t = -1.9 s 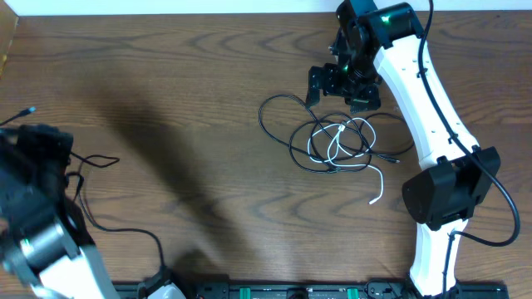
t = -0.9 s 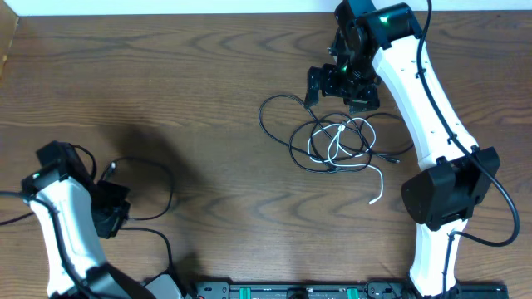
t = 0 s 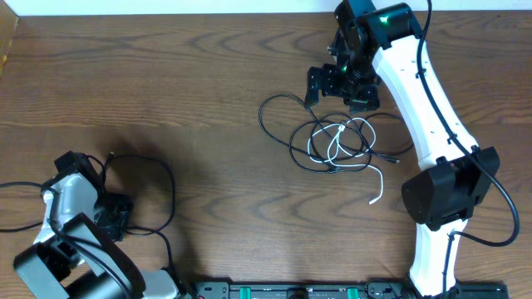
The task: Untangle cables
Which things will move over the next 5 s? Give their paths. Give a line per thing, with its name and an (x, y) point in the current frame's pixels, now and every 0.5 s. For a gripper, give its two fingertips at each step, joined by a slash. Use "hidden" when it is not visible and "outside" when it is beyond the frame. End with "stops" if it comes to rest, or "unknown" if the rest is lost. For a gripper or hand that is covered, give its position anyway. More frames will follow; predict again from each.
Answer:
short black cable: (146, 203) (145, 202) (129, 189) (120, 177) (112, 168) (111, 167) (107, 161) (106, 158) (106, 158) (106, 163) (106, 163)
left gripper: (125, 224)/(121, 228) (121, 223)/(118, 228) (107, 209)/(104, 213) (94, 198)/(91, 202) (89, 189)/(84, 196) (106, 189)/(95, 205) (98, 181)/(89, 192) (80, 164)/(75, 169) (81, 168)/(76, 173) (96, 164)/(78, 184) (101, 145)/(81, 168)

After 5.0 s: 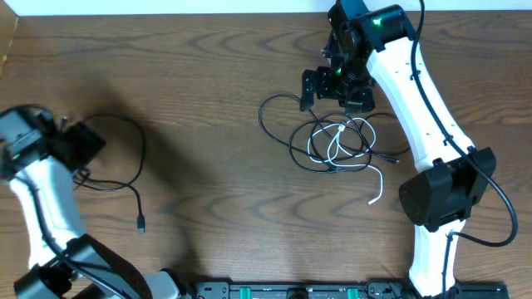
short black cable: (106, 163) (106, 163) (106, 163) (84, 173) (66, 195) (61, 202) (59, 205) (56, 204) (53, 201) (46, 197) (43, 181)
left gripper: (101, 145)/(81, 168) (142, 147)/(119, 162) (144, 156)/(134, 164) (112, 168)/(106, 174) (77, 179)/(71, 185) (91, 178)/(78, 189) (117, 174)/(95, 192) (117, 177)/(99, 192) (110, 181)/(100, 191) (93, 183)/(88, 189) (63, 171)/(58, 177)

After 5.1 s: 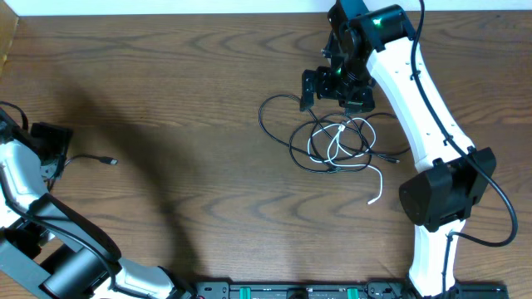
left gripper: (57, 169)/(52, 174) (45, 188)/(40, 193) (27, 208)/(23, 214) (19, 219)/(15, 225) (20, 224)/(16, 230) (26, 226)/(20, 233) (14, 222)/(9, 228) (12, 213)/(7, 219) (26, 202)/(16, 209) (22, 176)/(7, 193) (148, 117)/(115, 150)

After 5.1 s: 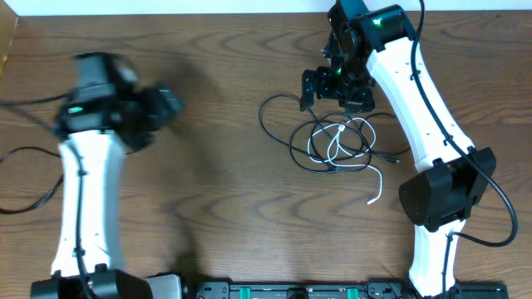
long black cable: (332, 138) (332, 138) (332, 138) (332, 138) (332, 138) (332, 138) (332, 138) (332, 139) (333, 121) (326, 91) (350, 112)
white cable: (345, 150) (345, 150) (345, 150) (345, 150) (345, 150) (345, 150) (347, 151) (350, 151) (342, 114) (347, 83) (373, 94)
left gripper: (180, 104)/(143, 140) (192, 114)/(147, 148) (196, 128)/(143, 166) (199, 142)/(140, 184) (211, 151)/(150, 188) (223, 159)/(160, 193) (228, 162)/(164, 194) stops
right gripper: (303, 110)/(347, 114) (303, 110)/(347, 114) (303, 110)/(347, 114) (305, 111)/(350, 115) (318, 116)/(363, 120) (330, 120)/(376, 124) (335, 131)/(366, 134) (335, 145)/(341, 146) (342, 72)/(347, 74) (360, 37)/(363, 41) (375, 52)/(381, 54)

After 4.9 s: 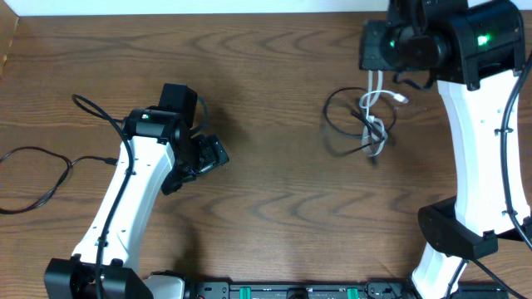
long black cable: (359, 124) (326, 89) (347, 121) (341, 98) (335, 124) (340, 120) (341, 120) (341, 128) stops
white cable: (377, 110) (364, 56) (370, 82) (333, 63) (312, 73) (342, 79) (357, 44) (449, 50) (373, 75) (347, 89) (396, 44)
left gripper: (228, 160)/(165, 194) (229, 158)/(165, 192) (229, 156)/(167, 190) (242, 145)/(182, 181) (254, 135)/(197, 173) (250, 138)/(194, 174) stops
right gripper: (372, 65)/(377, 66) (382, 17)/(386, 23) (371, 35)/(376, 37) (361, 15)/(364, 21) (329, 12)/(332, 17) (361, 35)/(364, 41) (402, 3)/(406, 10) outside (418, 8)/(421, 15) (368, 29)/(371, 36) outside

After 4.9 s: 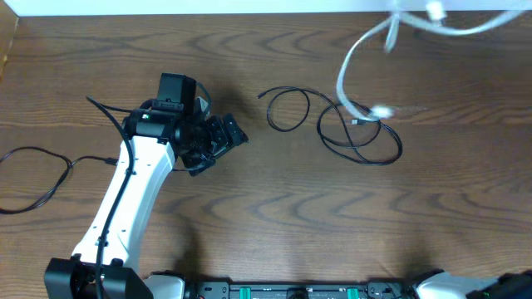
white cable: (403, 42) (367, 56) (331, 69) (298, 95) (218, 106) (201, 98) (219, 87) (237, 77) (234, 100) (225, 132) (219, 158)
left gripper: (248, 140)/(192, 175) (245, 139)/(188, 174) (242, 137)/(184, 173) (224, 136)/(171, 180) (224, 147)/(174, 188) (224, 148)/(174, 193) (232, 162)/(194, 203) (240, 177)/(214, 213) (229, 170)/(208, 207) (213, 159)/(195, 197) (200, 150)/(185, 189)
right gripper: outside outside (350, 24)/(352, 31) (287, 49)/(289, 56) (213, 54)/(215, 62) (212, 22)/(214, 32) (239, 20)/(241, 28) (266, 17)/(268, 25) (246, 47)/(248, 54) (214, 84)/(217, 91) (189, 115)/(191, 120)

